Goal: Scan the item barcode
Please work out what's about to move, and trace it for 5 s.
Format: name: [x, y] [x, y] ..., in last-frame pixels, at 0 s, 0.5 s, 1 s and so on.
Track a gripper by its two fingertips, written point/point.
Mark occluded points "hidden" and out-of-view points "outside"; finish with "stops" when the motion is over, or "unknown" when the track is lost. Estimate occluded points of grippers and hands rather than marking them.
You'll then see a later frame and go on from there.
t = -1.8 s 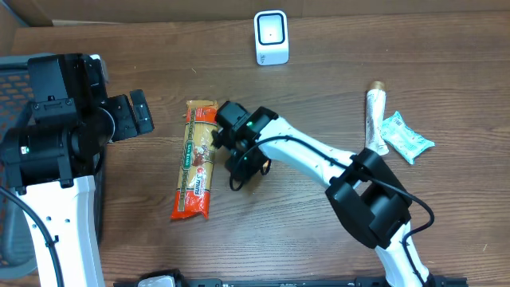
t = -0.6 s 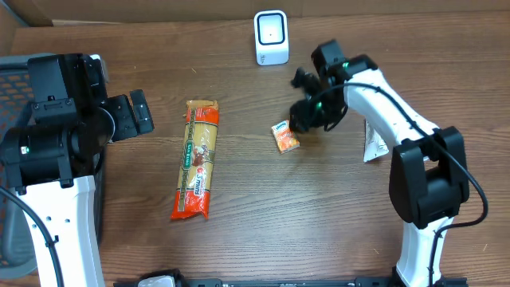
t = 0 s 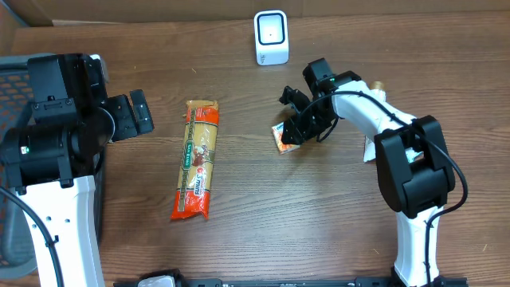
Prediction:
small orange tissue pack: [285, 138] [286, 140] [286, 142] [287, 142] [282, 148] [286, 139] [290, 125] [291, 119] hidden hidden hidden
robot's right gripper: [287, 144]/[298, 137] [293, 146]/[299, 142] [284, 145]/[298, 144] [292, 143]/[303, 141] [288, 150]/[295, 150] [286, 153]/[286, 153] [298, 129]/[298, 129] [299, 123]/[299, 123] [304, 67]/[304, 67] [301, 25]/[301, 25] [291, 33]/[291, 33]

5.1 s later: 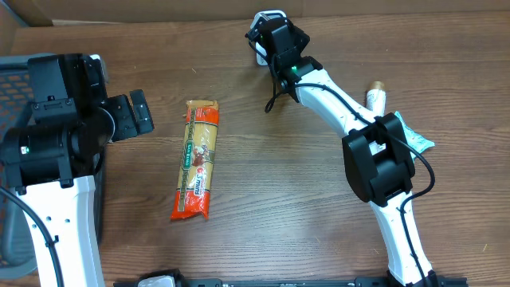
small orange tissue pack: hidden hidden [287, 23] hidden hidden [341, 119] [349, 131] stops
robot's right gripper: [291, 34]/[291, 34] [289, 34]/[289, 34] [286, 26]/[286, 26] [277, 31]/[277, 31] [285, 50]/[285, 50] [343, 105]/[343, 104] [357, 142]/[384, 133] [307, 94]/[343, 86] [223, 124]/[249, 119] [205, 157]/[227, 156] [209, 164]/[210, 164]

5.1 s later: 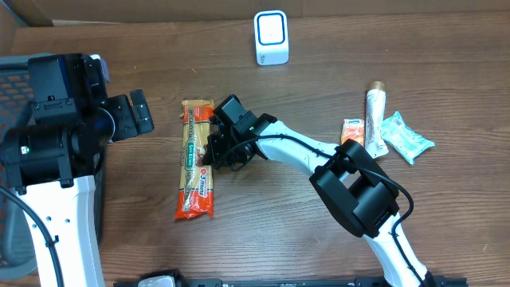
spaghetti packet with orange ends: [196, 159] [268, 155] [253, 169] [239, 182] [237, 185] [241, 183] [241, 183] [240, 182] [237, 179] [240, 175] [250, 170]
robot's right gripper: [210, 164]/[211, 164] [272, 157]/[273, 157] [292, 160]/[292, 160] [239, 194]/[248, 186] [233, 189]/[257, 165] [230, 196]/[247, 173] [233, 200]/[246, 180] [238, 195]/[247, 179] [243, 185]/[244, 184] [239, 157]/[240, 156] [255, 173]/[255, 173]

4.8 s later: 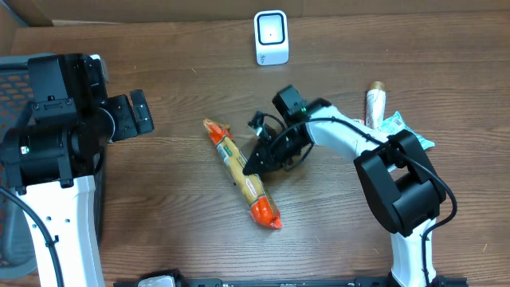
spaghetti packet with orange ends: [242, 173] [262, 167] [268, 165] [269, 164] [270, 164] [271, 164] [291, 159] [291, 159] [291, 158] [302, 152] [316, 150]
robot's right gripper: [247, 175]/[247, 175] [270, 170]/[274, 170] [292, 156]/[307, 157] [276, 144]/[289, 141] [251, 170]/[261, 165] [261, 172]/[269, 168] [285, 157]/[308, 151] [296, 170]/[325, 162] [296, 174]/[318, 166] [304, 170]/[306, 170] [332, 158]/[334, 157]

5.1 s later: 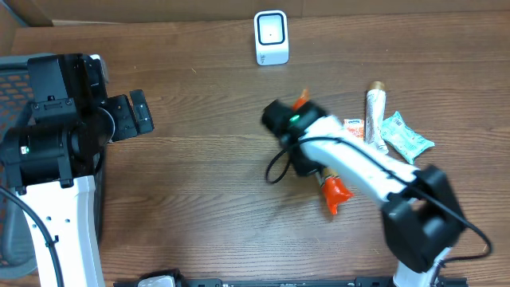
spaghetti packet with orange ends: [317, 152] [290, 166] [291, 166] [292, 166] [291, 148] [291, 125] [303, 92] [315, 82] [325, 79] stops
robot's right gripper: [328, 163]/[330, 162] [289, 197]/[302, 183] [283, 192]/[306, 171] [295, 193]/[317, 177] [305, 182]/[311, 179] [296, 153]/[302, 149] [294, 132]/[300, 129] [316, 107]/[319, 108] [314, 108]/[314, 109] stops

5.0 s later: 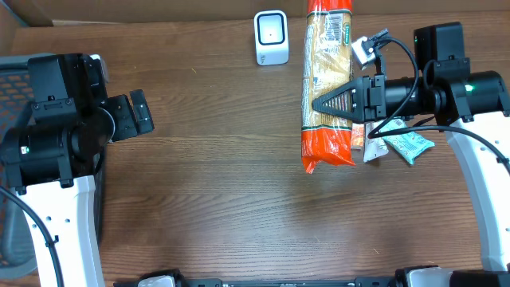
spaghetti packet with orange ends: [328, 77] [328, 74] [311, 48] [299, 31] [293, 31] [288, 34] [290, 38] [291, 45] [335, 64] [325, 114] [336, 146]
white tube with gold cap: [375, 122] [375, 122] [375, 122] [375, 122] [375, 122] [375, 122] [375, 122] [375, 122] [375, 122] [375, 122] [386, 120]
robot's right gripper: [313, 108]/[314, 108] [319, 120]/[326, 119] [327, 63]/[334, 60] [314, 41]/[318, 37] [309, 42]/[312, 37] [312, 43]/[314, 38] [315, 42]/[317, 37] [314, 53]/[317, 47] [345, 100]/[353, 97] [313, 157]/[320, 156] [341, 167]/[348, 167]

